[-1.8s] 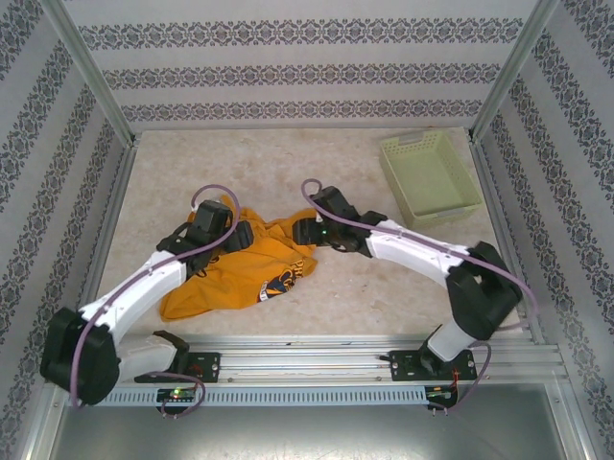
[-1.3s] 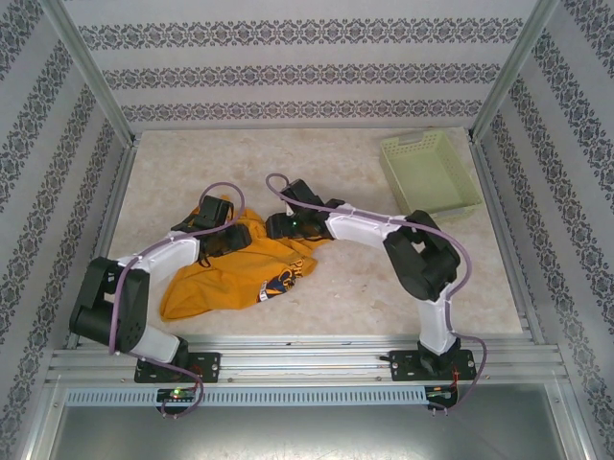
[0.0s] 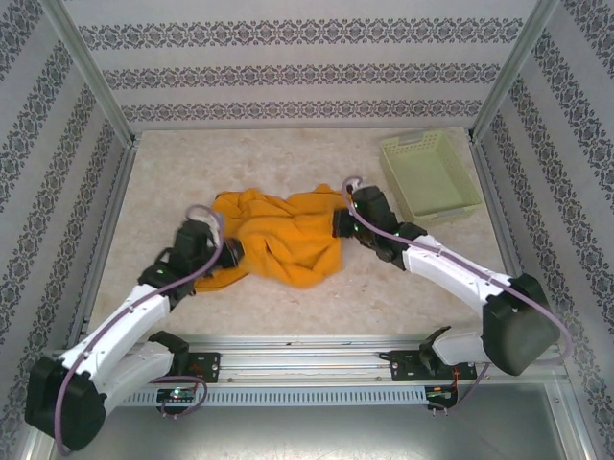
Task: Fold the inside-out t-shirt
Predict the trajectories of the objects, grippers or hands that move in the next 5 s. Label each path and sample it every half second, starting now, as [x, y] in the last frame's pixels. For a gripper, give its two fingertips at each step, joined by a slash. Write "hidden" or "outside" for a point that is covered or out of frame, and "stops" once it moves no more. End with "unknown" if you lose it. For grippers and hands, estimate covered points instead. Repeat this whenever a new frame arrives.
robot's left gripper: [241, 245]/[241, 245] [245, 256]/[270, 261] [271, 248]/[299, 266] [279, 243]/[279, 243] [289, 226]/[289, 226] [274, 244]/[274, 244] [269, 255]/[269, 255] [253, 263]/[255, 263] [257, 266]/[276, 267] [271, 260]/[274, 260] [272, 248]/[273, 248]
robot's right gripper: [337, 214]/[337, 214] [346, 215]/[346, 215] [334, 192]/[334, 192] [338, 194]/[338, 194] [328, 197]/[345, 197] [303, 256]/[315, 255] [277, 263]/[290, 262] [289, 278]/[302, 276] [302, 242]/[309, 241] [291, 268]/[301, 268] [288, 266]/[296, 268]

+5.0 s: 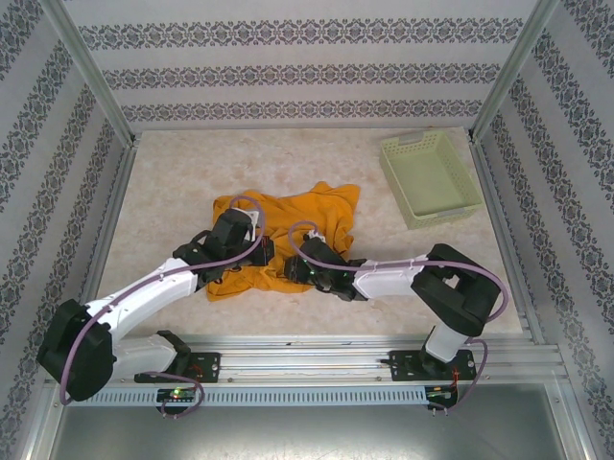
robot's left gripper: [272, 248]/[273, 248] [270, 254]/[270, 254] [269, 254]/[269, 254] [255, 256]/[255, 256] [252, 257]/[252, 257] [250, 260]/[250, 260] [246, 261]/[254, 260] [265, 251]/[287, 256] [276, 264]/[291, 273] [287, 266]/[287, 266] [293, 261]/[293, 262]
robot's right gripper: [288, 267]/[296, 268] [279, 260]/[289, 262] [276, 259]/[285, 260] [282, 259]/[282, 259] [274, 266]/[284, 265] [275, 263]/[275, 263] [290, 253]/[290, 253] [319, 269]/[319, 269] [318, 265]/[318, 265] [323, 262]/[323, 262] [325, 258]/[329, 258]

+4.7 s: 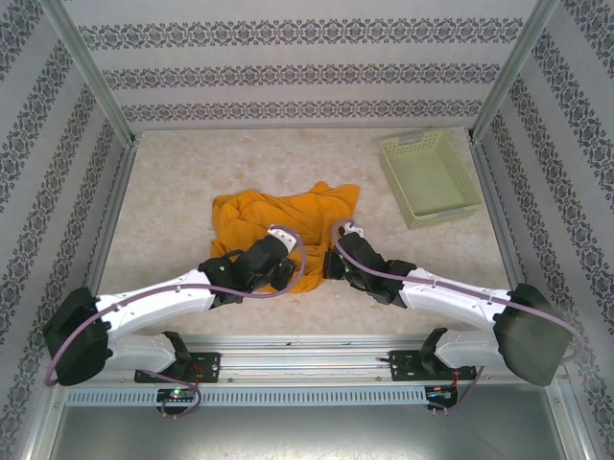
orange t-shirt: [278, 240] [278, 241] [278, 241] [279, 241] [284, 242] [278, 241] [255, 246] [244, 252] [241, 254] stops
robot's left gripper: [289, 261]/[289, 261] [296, 261]/[296, 261] [297, 260]/[297, 260] [295, 259]/[295, 259] [264, 242]/[281, 243] [252, 241]/[270, 237] [209, 263]/[223, 256] [272, 240]/[292, 240] [251, 236]/[261, 233] [240, 239]/[250, 236] [240, 241]/[250, 237]
robot's right gripper: [328, 258]/[328, 258] [319, 269]/[329, 268] [296, 284]/[307, 283] [297, 275]/[303, 276] [316, 276]/[316, 276] [344, 286]/[344, 286] [325, 255]/[325, 255] [329, 273]/[329, 273] [332, 288]/[332, 288] [338, 277]/[348, 278] [326, 265]/[336, 267]

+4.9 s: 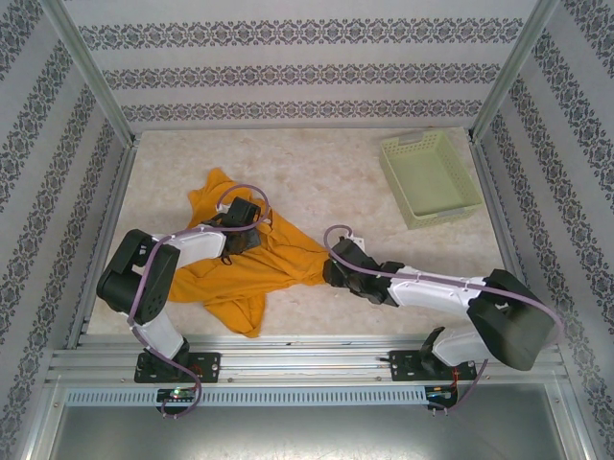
robot's left gripper: [240, 240]/[250, 237] [237, 241]/[247, 237] [231, 240]/[245, 236] [294, 251]/[316, 260] [306, 258]/[308, 259] [318, 274]/[318, 274] [322, 276]/[322, 276] [321, 272]/[321, 272] [318, 269]/[318, 269] [311, 263]/[318, 266] [288, 242]/[302, 242]
robot's right gripper: [329, 268]/[338, 270] [337, 261]/[337, 261] [349, 263]/[349, 263] [343, 250]/[343, 250] [346, 249]/[346, 249] [358, 257]/[360, 257] [343, 267]/[354, 268] [337, 269]/[348, 270] [335, 272]/[341, 273] [335, 275]/[335, 275] [351, 280]/[351, 280]

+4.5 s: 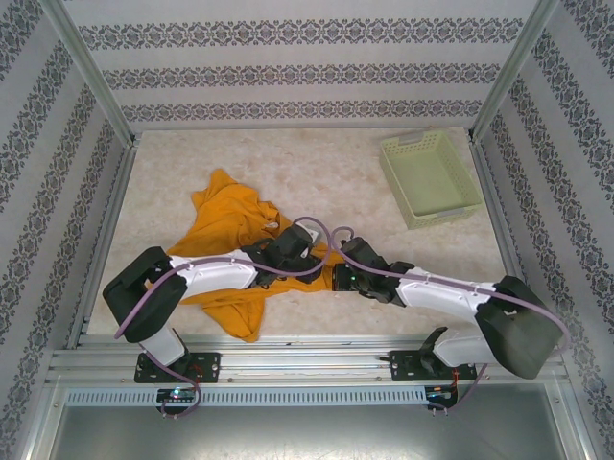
orange t-shirt: [238, 258] [229, 258] [220, 259] [217, 259] [217, 259] [217, 259] [217, 259] [217, 259] [217, 259] [217, 259] [223, 259]
robot's left gripper: [310, 262]/[318, 266] [288, 242]/[302, 242] [247, 227]/[260, 222] [246, 234]/[259, 230] [260, 244]/[274, 242] [261, 251]/[274, 249] stops
robot's right gripper: [335, 275]/[335, 275] [351, 280]/[351, 280] [357, 292]/[357, 292] [338, 260]/[349, 262] [314, 234]/[323, 235] [305, 226]/[313, 227] [312, 231]/[323, 232] [312, 234]/[321, 234] [309, 232]/[318, 232] [319, 231]/[319, 231] [341, 226]/[341, 226]

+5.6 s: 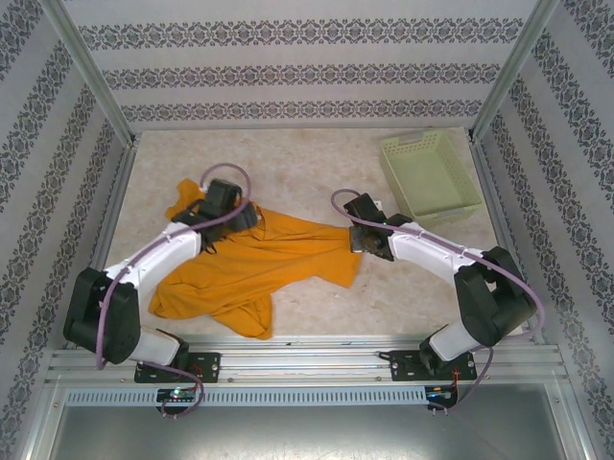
orange t-shirt: [242, 260] [251, 257] [261, 255] [272, 254] [279, 262] [280, 265] [278, 265] [279, 264] [285, 264] [286, 264] [274, 202]
robot's left gripper: [222, 223]/[249, 216] [202, 200]/[227, 190] [217, 196]/[225, 192] [177, 178]/[178, 177] [186, 271]/[189, 269] [177, 250]/[194, 239] [200, 256]/[212, 249] [206, 230]/[207, 230] [223, 232]/[238, 228] [225, 249]/[232, 248] [189, 148]/[189, 148]
robot's right gripper: [367, 238]/[367, 238] [376, 245]/[376, 245] [380, 248]/[380, 248] [411, 219]/[411, 219] [408, 274]/[408, 274] [391, 258]/[407, 262] [374, 268]/[391, 270] [390, 243]/[390, 243] [397, 239]/[397, 239] [395, 247]/[395, 247] [395, 223]/[395, 223]

